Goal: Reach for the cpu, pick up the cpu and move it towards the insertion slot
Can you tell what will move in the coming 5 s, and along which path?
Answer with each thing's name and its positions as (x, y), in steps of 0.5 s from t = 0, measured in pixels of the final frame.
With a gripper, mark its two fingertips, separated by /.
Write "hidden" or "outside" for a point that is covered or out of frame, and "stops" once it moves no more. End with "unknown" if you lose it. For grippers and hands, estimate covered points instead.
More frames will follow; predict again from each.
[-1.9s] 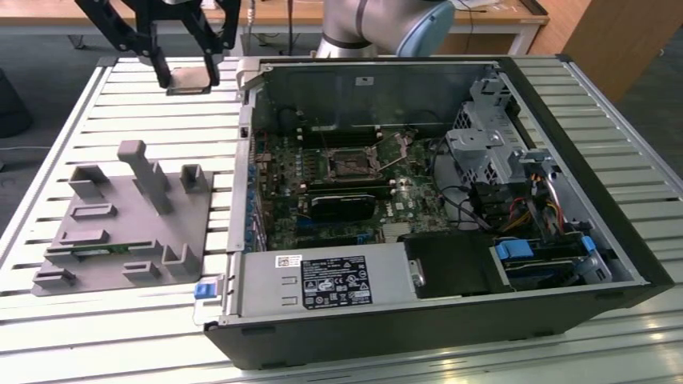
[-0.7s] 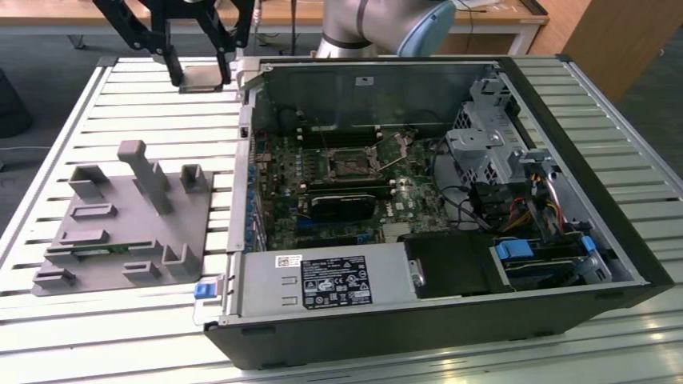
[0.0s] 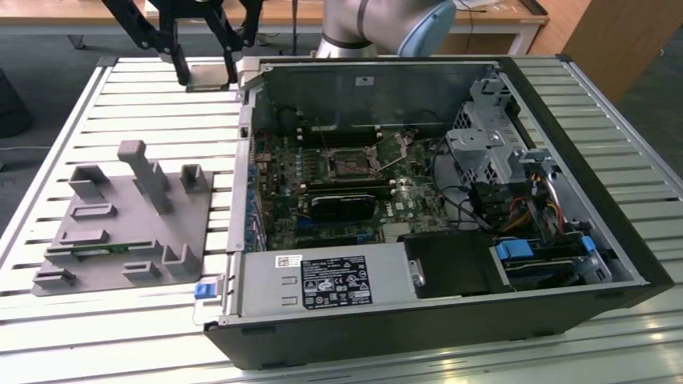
square silver CPU: (208, 77) (214, 75) (220, 74) (225, 74) (234, 72) (244, 70) (255, 68) (265, 66) (273, 65) (281, 63) (288, 61)
black two-finger gripper: (185, 82)/(233, 81) (191, 81)/(239, 80) (196, 81)/(244, 80) (202, 80)/(250, 79) (211, 78)/(257, 77) (221, 76)/(267, 74) (233, 75)/(279, 73) (242, 73)/(287, 71) (251, 71)/(296, 69) (260, 70)/(304, 68) (267, 67)/(311, 65)

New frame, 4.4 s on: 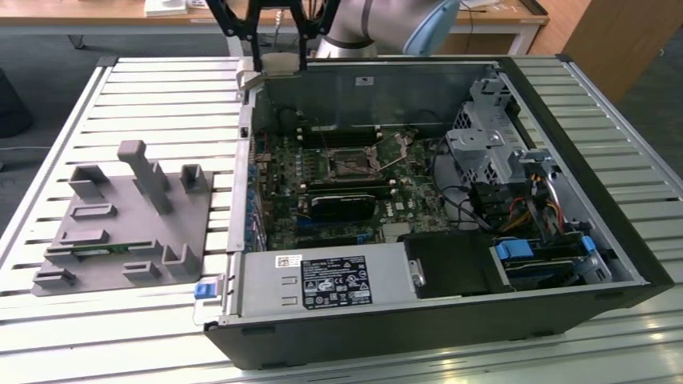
square silver CPU: (280, 64) (287, 61) (294, 59) (301, 56) (307, 54) (313, 52) (320, 51) (328, 50) (335, 50) (343, 49) (350, 49)
black two-finger gripper: (258, 70)/(303, 68) (265, 67)/(309, 66) (272, 64)/(316, 63) (279, 61)/(322, 60) (286, 59)/(328, 58) (293, 58)/(335, 57) (300, 56)/(341, 55) (307, 56)/(349, 55) (315, 56)/(357, 55) (323, 56)/(364, 55) (330, 55)/(371, 54)

